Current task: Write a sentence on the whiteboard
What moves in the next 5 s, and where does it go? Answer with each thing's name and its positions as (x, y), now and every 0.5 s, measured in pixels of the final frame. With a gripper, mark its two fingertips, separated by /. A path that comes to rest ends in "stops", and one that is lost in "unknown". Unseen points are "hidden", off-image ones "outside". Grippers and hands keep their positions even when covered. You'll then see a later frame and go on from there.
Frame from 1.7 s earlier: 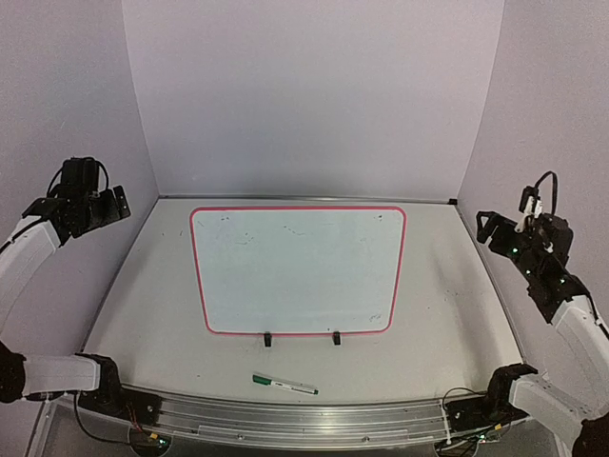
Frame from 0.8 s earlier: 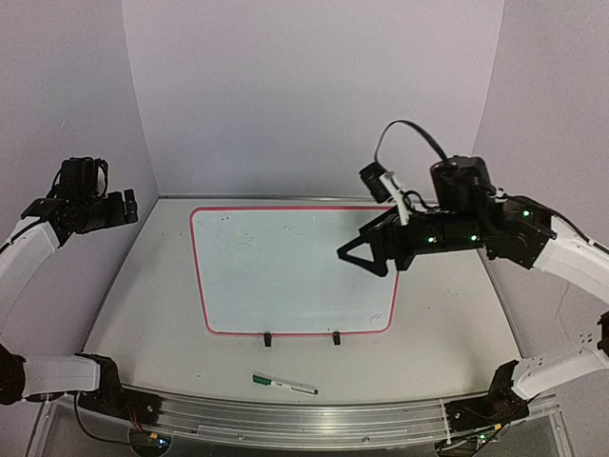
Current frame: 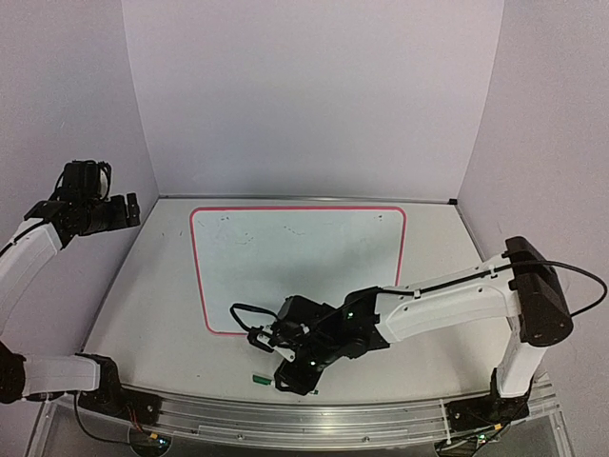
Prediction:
white marker: (291, 387) (289, 374) (286, 362) (278, 296) (254, 259) (249, 250) (252, 243) (266, 221) (270, 194) (270, 189) (272, 195)
green marker cap: (262, 380) (262, 364) (262, 349) (253, 277) (228, 238) (223, 230) (225, 223) (232, 201) (234, 179) (233, 175) (238, 180)
left gripper: (139, 209)/(135, 208) (140, 205)/(136, 204) (141, 202)/(137, 200) (153, 180)/(151, 177) (200, 194)/(199, 189) (218, 210)/(218, 205) (227, 217)/(228, 212) (232, 194)/(232, 189) (231, 171)/(231, 166) (230, 167)/(230, 163) (235, 173)/(235, 168)
right gripper: (279, 388)/(280, 377) (283, 378)/(284, 369) (287, 368)/(289, 360) (280, 304)/(283, 298) (256, 266)/(259, 260) (250, 258)/(254, 252) (249, 254)/(253, 248) (253, 240)/(255, 233) (263, 200)/(265, 192) (259, 192)/(261, 184) (257, 196)/(259, 187)

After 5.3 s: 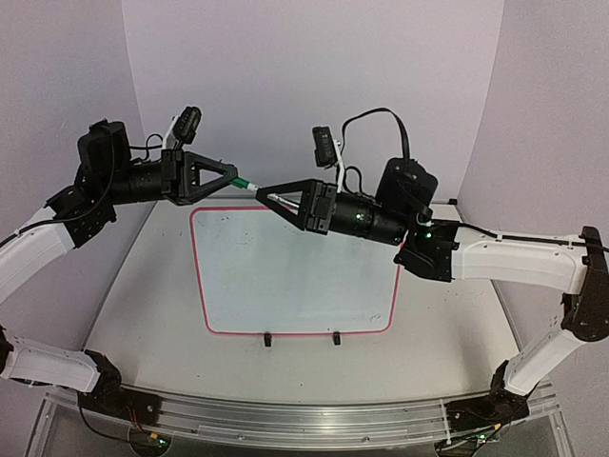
white marker: (272, 196) (272, 198) (303, 192) (348, 175) (348, 193) (339, 202) (336, 205) (335, 208) (331, 213) (328, 218) (315, 224)
green marker cap: (239, 182) (238, 184) (223, 150) (194, 123) (159, 230) (183, 268) (189, 279) stops
left gripper: (236, 174)/(236, 169) (235, 175)/(235, 170) (219, 144)/(219, 139) (192, 118)/(191, 113) (157, 228)/(160, 226) (181, 267)/(184, 262) (183, 278)/(189, 272) (174, 283)/(189, 272) (176, 255)/(186, 246) (179, 226)/(182, 220) (182, 213)/(182, 208)
right gripper: (256, 197)/(259, 189) (257, 199)/(260, 191) (294, 196)/(297, 189) (341, 180)/(344, 172) (342, 198)/(344, 191) (332, 208)/(335, 201) (329, 211)/(332, 204) (328, 214)/(331, 207) (325, 218)/(328, 212) (322, 223)/(325, 216) (309, 229)/(312, 223)

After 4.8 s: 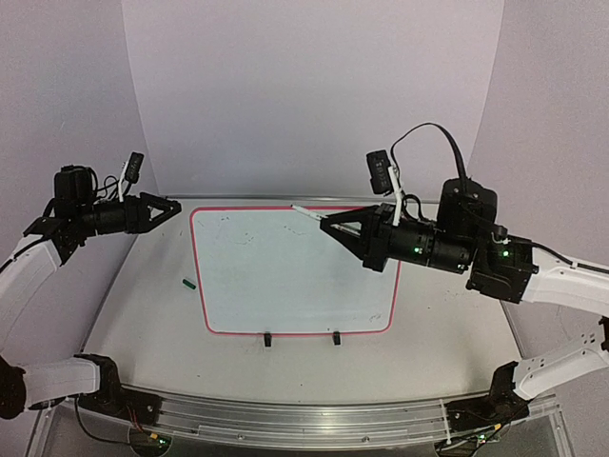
white marker: (325, 221) (299, 229) (273, 238) (246, 246) (235, 245) (223, 240) (217, 236) (220, 247) (222, 251) (222, 237) (218, 237)
left gripper: (180, 209)/(180, 205) (185, 219)/(185, 214) (190, 228)/(190, 223) (195, 237)/(195, 232) (194, 242)/(194, 238) stops
right gripper: (320, 226)/(323, 219) (294, 234)/(296, 228) (267, 243)/(269, 237) (241, 251)/(242, 245) (230, 249)/(230, 243) (217, 243)/(219, 238) (212, 239)/(214, 234) (215, 250)/(217, 244) (217, 253)/(219, 248) (216, 240)/(218, 234) (213, 240)/(215, 234)

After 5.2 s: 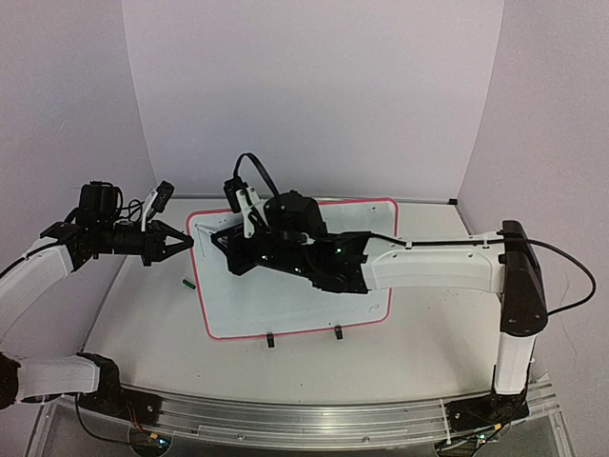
white marker: (216, 237) (226, 244) (226, 247) (223, 253) (227, 255) (231, 258) (225, 266) (223, 268) (228, 263) (233, 257) (235, 247)
right gripper: (211, 240)/(213, 234) (221, 247)/(223, 241) (221, 250)/(223, 244) (218, 255)/(220, 250) (222, 257)/(224, 252) (226, 260)/(228, 255) (220, 268)/(222, 263) (218, 271)/(220, 266) (223, 266)/(225, 260) (228, 260)/(230, 254) (230, 249)/(232, 244)

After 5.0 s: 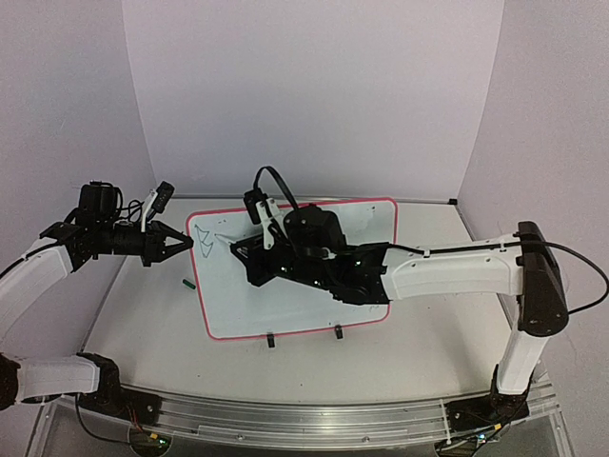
white marker: (235, 247) (239, 263) (238, 260) (240, 256) (243, 252) (246, 248) (247, 245) (249, 252) (250, 260) (248, 254) (246, 245)
right gripper: (230, 249)/(232, 244) (234, 266)/(236, 260) (234, 263)/(235, 258) (235, 259)/(237, 253) (238, 255)/(240, 250) (242, 252)/(243, 246) (242, 249)/(244, 243) (244, 256)/(246, 250) (245, 263)/(247, 257) (243, 257)/(245, 251) (242, 248)/(244, 243)

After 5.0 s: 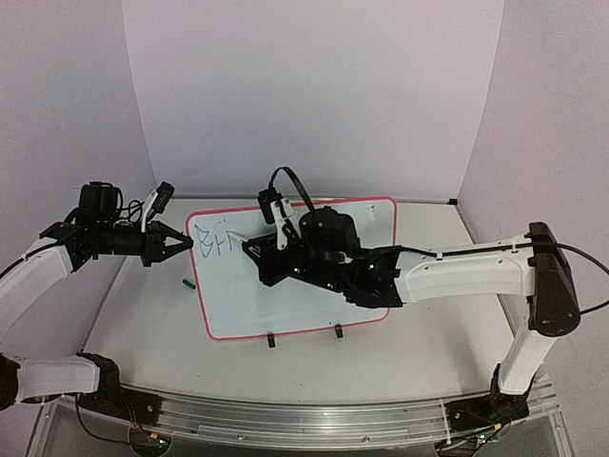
white marker: (246, 245) (248, 246) (256, 250) (261, 247) (259, 248) (258, 252) (260, 252) (263, 258) (257, 268) (259, 256) (271, 248)
right gripper: (242, 248)/(244, 243) (244, 250)/(246, 244) (251, 254)/(253, 248) (257, 251)/(258, 245) (254, 252)/(255, 246) (253, 256)/(255, 250) (256, 255)/(258, 250) (259, 260)/(261, 255) (253, 271)/(254, 266) (254, 260)/(256, 254) (265, 251)/(267, 245)

